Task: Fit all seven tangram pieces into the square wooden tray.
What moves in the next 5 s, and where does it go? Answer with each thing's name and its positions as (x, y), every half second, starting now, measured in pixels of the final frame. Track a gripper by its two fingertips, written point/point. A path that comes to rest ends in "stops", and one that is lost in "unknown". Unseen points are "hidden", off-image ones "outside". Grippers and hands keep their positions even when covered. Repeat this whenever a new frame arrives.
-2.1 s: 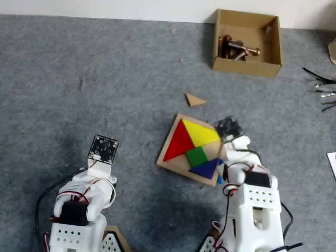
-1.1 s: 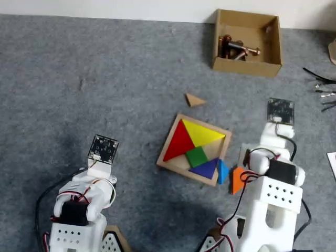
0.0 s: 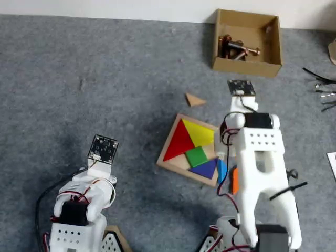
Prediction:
small light blue triangle: (223, 171) (223, 171) (223, 171) (223, 171) (223, 172) (222, 173) (223, 176) (225, 178) (227, 180) (224, 176) (216, 163)
right gripper: (235, 143)/(245, 142) (237, 155)/(250, 154) (222, 167)/(236, 164) (219, 173)/(234, 169) (218, 175)/(233, 171) (218, 175)/(231, 172) (219, 176)/(229, 173) (220, 177)/(229, 175) (222, 177)/(231, 176) (220, 173)/(229, 172) (212, 160)/(221, 161)

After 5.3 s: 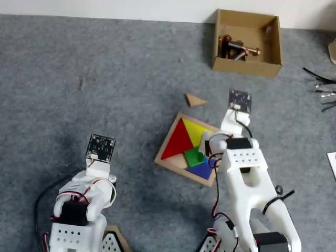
right gripper: (207, 153)/(216, 154) (204, 153)/(213, 154) (206, 155)/(215, 156) (206, 155)/(214, 155) (205, 155)/(214, 155) (206, 154)/(215, 154) (209, 152)/(218, 152) (215, 151)/(222, 152) (215, 151)/(220, 151) (212, 150)/(216, 150) (207, 152)/(211, 151)

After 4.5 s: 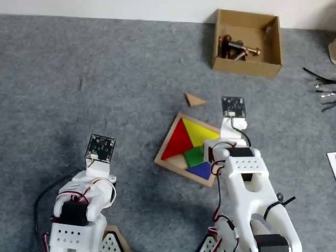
right gripper: (212, 150)/(216, 150) (207, 152)/(211, 151) (202, 152)/(206, 151) (199, 153)/(203, 152) (202, 152)/(206, 150) (224, 155)/(228, 154) (244, 163)/(248, 163) (242, 170)/(248, 171) (238, 175)/(248, 176) (234, 177)/(248, 177) (232, 178)/(247, 178)

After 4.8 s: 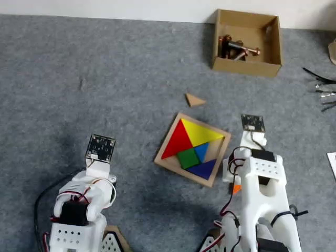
orange parallelogram: (239, 180) (238, 180) (236, 180) (234, 181) (232, 180) (232, 181) (227, 172) (219, 160) (215, 152) (214, 146) (214, 145)
right gripper: (232, 178)/(248, 178) (231, 178)/(246, 178) (230, 178)/(244, 178) (228, 179)/(241, 177) (226, 178)/(238, 177) (227, 178)/(238, 177) (222, 169)/(234, 168) (215, 155)/(226, 157) (212, 146)/(223, 150) (211, 140)/(222, 144) (211, 139)/(222, 143)

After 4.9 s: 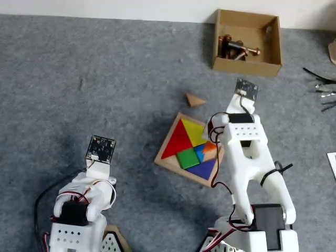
orange parallelogram: (214, 144) (214, 147) stops
left gripper: (94, 185)/(99, 186) (94, 185)/(99, 186) (94, 185)/(99, 186) (94, 185)/(99, 186) (94, 185)/(99, 186) (94, 185)/(99, 186) (94, 185)/(99, 186) (94, 185)/(99, 186) (94, 185)/(99, 186) (94, 175)/(98, 177) (93, 159)/(97, 162)
right gripper: (211, 139)/(222, 143) (211, 142)/(222, 146) (212, 145)/(222, 148) (211, 146)/(222, 150) (209, 147)/(220, 150) (209, 146)/(222, 149) (214, 142)/(227, 144) (222, 145)/(233, 147) (229, 151)/(239, 152) (231, 159)/(238, 159) (227, 167)/(232, 167)

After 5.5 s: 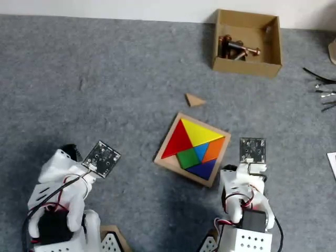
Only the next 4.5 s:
left gripper: (72, 145)/(76, 149) (94, 108)/(97, 111) (147, 84)/(150, 89) (177, 76)/(179, 85) (186, 81)/(191, 93) (184, 87)/(194, 99) (183, 92)/(195, 102) (182, 97)/(196, 104) (183, 97)/(194, 105) (184, 97)/(193, 107)

